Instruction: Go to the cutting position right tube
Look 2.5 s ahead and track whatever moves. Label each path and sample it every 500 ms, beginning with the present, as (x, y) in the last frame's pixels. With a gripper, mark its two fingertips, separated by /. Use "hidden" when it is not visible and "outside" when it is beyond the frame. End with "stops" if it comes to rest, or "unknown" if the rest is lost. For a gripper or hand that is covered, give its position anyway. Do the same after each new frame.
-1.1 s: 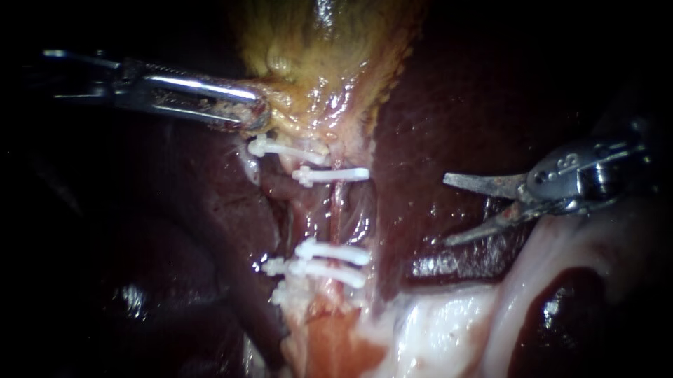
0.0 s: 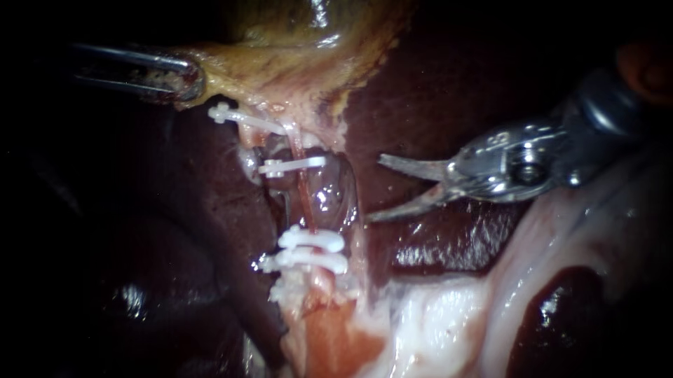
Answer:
thin red tube: (306, 200) (306, 200) (305, 200) (303, 200) (294, 202) (288, 204)
right gripper: (379, 159)/(367, 217) (306, 170)/(293, 216) (267, 181)/(260, 224) (245, 176)/(238, 220) (220, 194)/(227, 240) (205, 205)/(221, 251)

